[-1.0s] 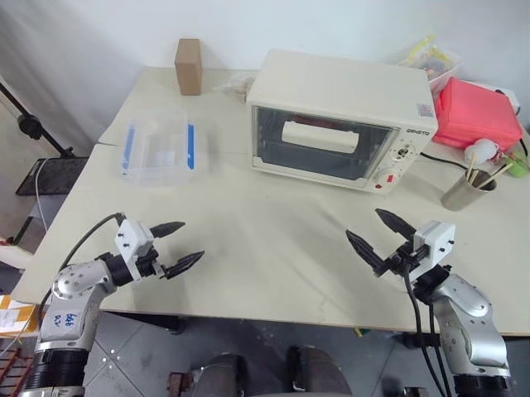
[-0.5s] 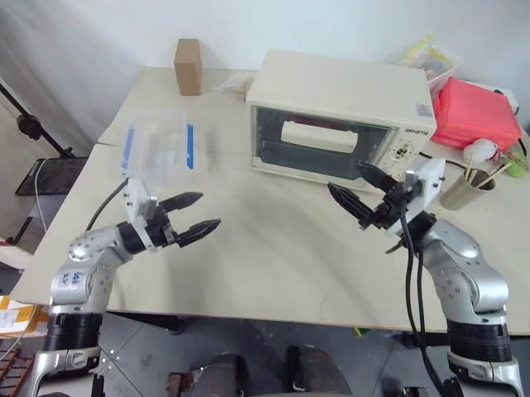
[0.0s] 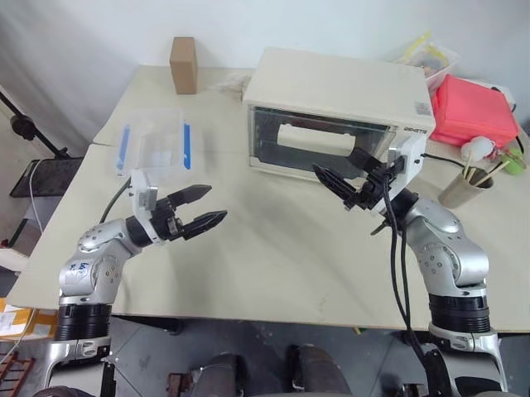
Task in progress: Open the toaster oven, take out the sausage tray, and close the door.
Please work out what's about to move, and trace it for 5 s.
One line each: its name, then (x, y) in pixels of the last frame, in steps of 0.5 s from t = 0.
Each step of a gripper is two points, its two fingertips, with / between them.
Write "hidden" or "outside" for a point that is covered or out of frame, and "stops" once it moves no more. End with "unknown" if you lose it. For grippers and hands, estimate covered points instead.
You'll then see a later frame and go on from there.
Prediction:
glass toaster oven door with white handle: (317, 146) (307, 183) (309, 181) (318, 197) (305, 203) (306, 203) (298, 202) (300, 203) (295, 203) (298, 202) (310, 200)
metal tray with two sausages: (313, 127) (313, 127) (316, 127) (329, 129) (316, 127) (318, 127) (310, 126) (313, 127) (313, 127) (313, 134) (316, 156)
left gripper: (212, 187)/(228, 212) (210, 172)/(220, 186) (255, 148)/(255, 153) (268, 169)/(268, 172) (269, 199)/(269, 202) (240, 190)/(254, 209) (214, 191)/(235, 215) (218, 188)/(239, 213) (262, 127)/(278, 151) (264, 115)/(280, 135) (270, 117)/(282, 134)
right gripper: (312, 165)/(341, 146) (308, 237)/(330, 201) (310, 236)/(333, 201) (337, 268)/(366, 239) (360, 248)/(400, 218) (294, 180)/(331, 161) (301, 141)/(324, 127) (305, 143)/(316, 139) (305, 143)/(311, 139) (308, 150)/(311, 146) (315, 178)/(317, 174)

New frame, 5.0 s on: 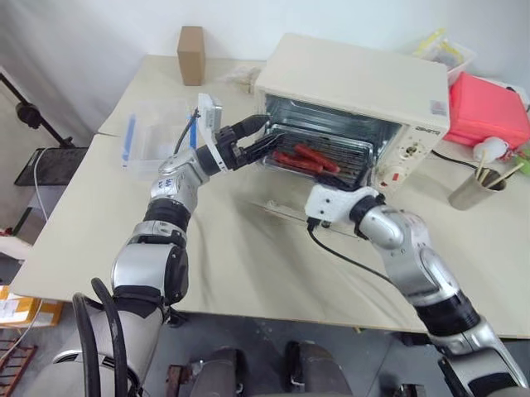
glass toaster oven door with white handle: (310, 200) (308, 200) (312, 201) (308, 200) (308, 200) (308, 200) (306, 200) (313, 183) (333, 141) (332, 140) (340, 141)
metal tray with two sausages: (316, 156) (316, 180) (308, 185) (287, 188) (284, 189) (231, 199) (188, 188) (177, 190) (197, 196) (266, 224) (312, 245)
left gripper: (270, 117)/(282, 134) (259, 122)/(275, 136) (229, 161)/(224, 170) (243, 167)/(238, 182) (244, 188)/(242, 192) (194, 203)/(192, 208) (159, 203)/(159, 208) (150, 208)/(150, 213) (166, 209)/(166, 214) (229, 221)/(226, 225) (279, 229)/(276, 232)
right gripper: (315, 178)/(317, 174) (317, 205)/(316, 199) (311, 213)/(310, 206) (293, 214)/(291, 208) (291, 216)/(288, 209) (334, 238)/(349, 218) (349, 238)/(355, 229) (361, 217)/(364, 212) (389, 173)/(395, 168) (380, 265)/(401, 236) (389, 300)/(414, 261)

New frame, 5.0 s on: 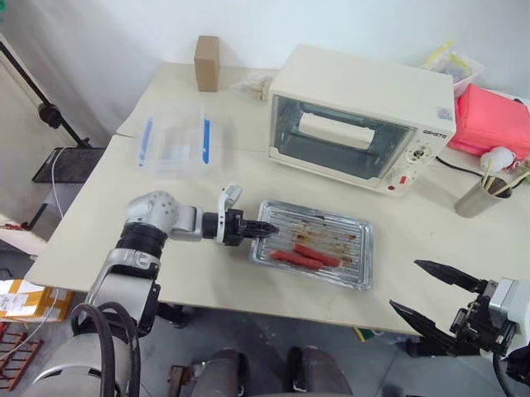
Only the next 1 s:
left gripper: (279, 229)/(276, 232) (257, 227)/(250, 234) (193, 221)/(198, 254)
right gripper: (389, 300)/(414, 261) (385, 290)/(412, 251) (369, 287)/(388, 243)

